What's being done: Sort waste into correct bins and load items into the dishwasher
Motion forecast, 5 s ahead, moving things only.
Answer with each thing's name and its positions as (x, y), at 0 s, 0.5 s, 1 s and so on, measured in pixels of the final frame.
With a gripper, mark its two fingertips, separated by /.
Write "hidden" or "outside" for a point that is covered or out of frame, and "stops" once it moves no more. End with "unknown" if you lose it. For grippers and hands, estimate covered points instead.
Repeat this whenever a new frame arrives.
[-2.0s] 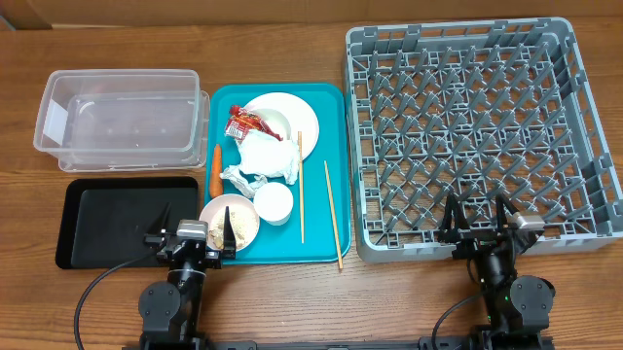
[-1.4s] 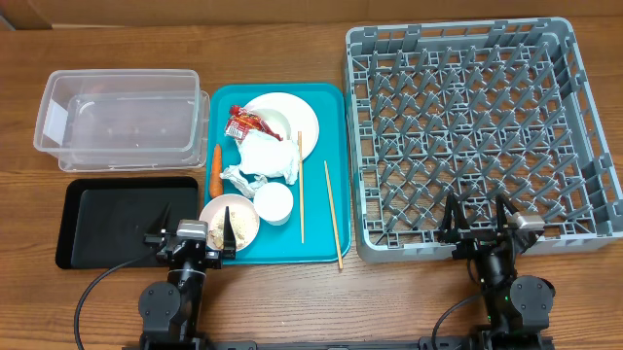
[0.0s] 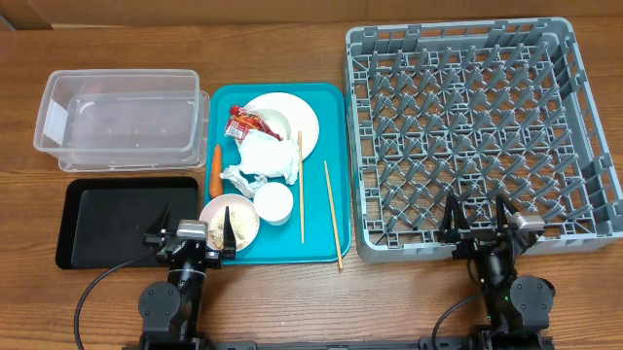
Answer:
large white napkin: (268, 156) (268, 156) (268, 156) (268, 156) (268, 156) (268, 156) (268, 157) (269, 158) (224, 124) (164, 99) (105, 115)
robot's left gripper: (171, 204)/(225, 208) (171, 204)/(225, 208) (178, 201)/(231, 209) (155, 184)/(219, 195) (199, 145)/(250, 152) (217, 141)/(259, 138) (242, 136)/(281, 139) (253, 145)/(266, 145) (251, 99)/(251, 99) (147, 89)/(147, 89) (89, 107)/(89, 107)

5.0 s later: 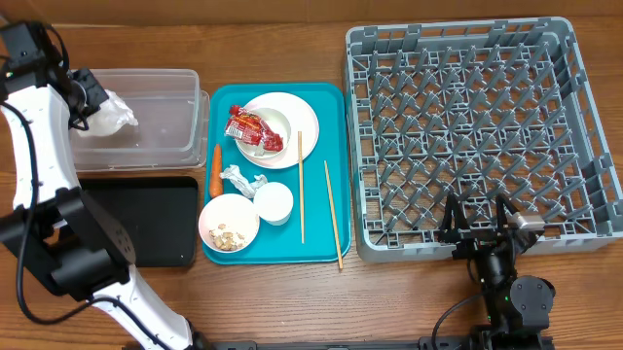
large white napkin: (105, 115) (92, 130) stops
robot's left gripper: (89, 107)/(89, 107) (66, 132)/(101, 104) (85, 116)/(118, 82) (190, 147)/(212, 137) (205, 154)/(229, 150) (216, 171)/(239, 166) (226, 175)/(249, 171) (222, 177)/(254, 171) (222, 180)/(253, 174) (227, 179)/(250, 175) (235, 180)/(235, 180)

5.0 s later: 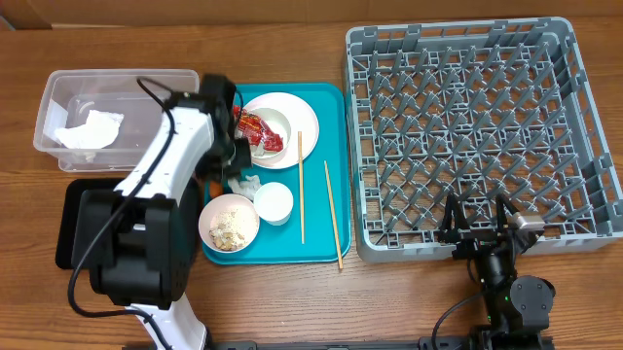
small crumpled tissue: (242, 184) (229, 120) (145, 123) (155, 142) (142, 136) stops
red snack wrapper: (253, 130) (253, 130) (253, 130) (253, 130) (253, 130) (253, 130) (253, 131) (255, 132) (242, 122) (219, 103) (198, 90)
robot's left gripper: (235, 180)/(235, 180) (208, 98)/(208, 98) (124, 106)/(124, 106) (127, 125)/(145, 116) (126, 113)/(156, 96) (198, 102)/(238, 93) (211, 97)/(249, 95) (225, 123)/(256, 124) (240, 125)/(240, 125) (232, 101)/(232, 101) (158, 89)/(159, 89)

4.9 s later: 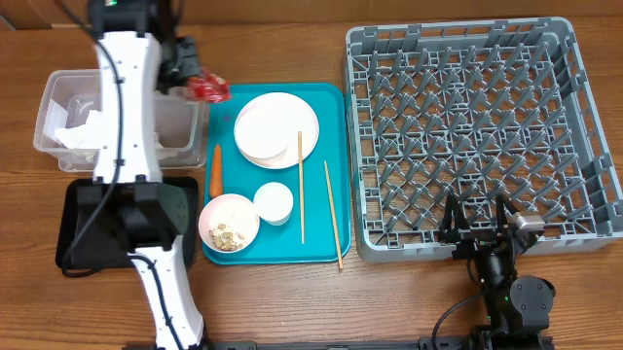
red snack wrapper: (201, 87) (186, 100) (170, 113) (157, 122) stops
white cup: (274, 203) (274, 203) (274, 203) (274, 203) (274, 203) (274, 203) (274, 203) (274, 203) (273, 187) (268, 148) (275, 124)
robot's left gripper: (173, 86)/(173, 86) (133, 94)/(133, 94) (137, 109)/(146, 105) (128, 109)/(160, 93) (177, 88)/(224, 70) (215, 122)/(265, 111) (231, 188)/(269, 184) (242, 202)/(268, 199) (258, 201)/(258, 201) (253, 153)/(253, 153) (255, 126)/(255, 126)

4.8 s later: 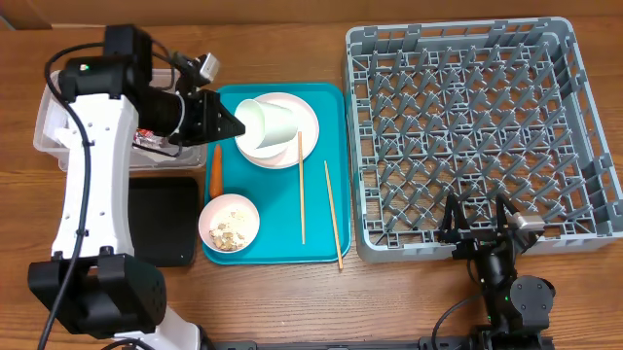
white cup: (266, 124) (289, 124) (312, 124) (335, 124) (359, 138) (370, 151) (374, 154) (377, 152) (386, 147) (416, 130) (456, 113)
robot's left gripper: (244, 130)/(244, 130) (262, 119)/(262, 119) (273, 120)/(273, 120) (312, 124)/(312, 124) (335, 137)/(335, 137) (352, 151)/(352, 151) (354, 152)/(354, 152) (354, 152)/(354, 152) (351, 146)/(351, 146) (338, 140)/(338, 140) (322, 136)/(322, 136)
robot's right gripper: (450, 196)/(496, 195) (437, 201)/(481, 193) (413, 222)/(448, 194) (395, 209)/(392, 166) (391, 193)/(383, 154) (384, 188)/(378, 147) (375, 179)/(372, 150) (375, 177)/(373, 149) (392, 167)/(391, 141) (410, 158)/(410, 136) (455, 119)/(467, 117)

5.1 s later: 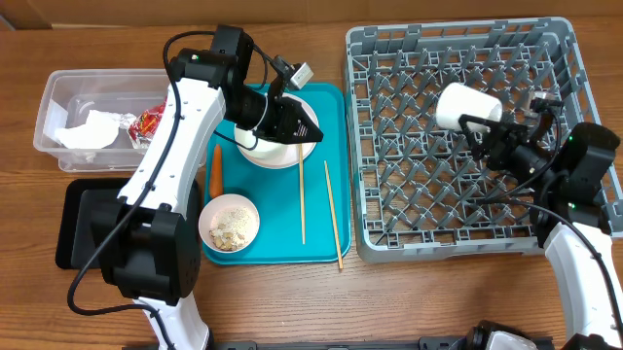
white cup: (468, 109) (501, 99) (474, 148) (459, 177) (458, 182) (458, 186) (458, 187) (457, 190) (455, 193) stops
robot's left gripper: (320, 136)/(321, 136) (313, 132)/(314, 132) (308, 134)/(309, 134) (306, 136)/(307, 136) (304, 136)/(307, 136) (303, 137)/(306, 137) (303, 139)/(304, 139) stops
robot's right gripper: (462, 118)/(478, 120) (488, 113)/(513, 121) (451, 174)/(481, 180) (448, 195)/(477, 201) (444, 197)/(462, 201) (446, 162)/(460, 164) (451, 150)/(460, 151) (456, 179)/(466, 180) (457, 190)/(467, 192) (454, 189)/(464, 191) (444, 183)/(475, 190)

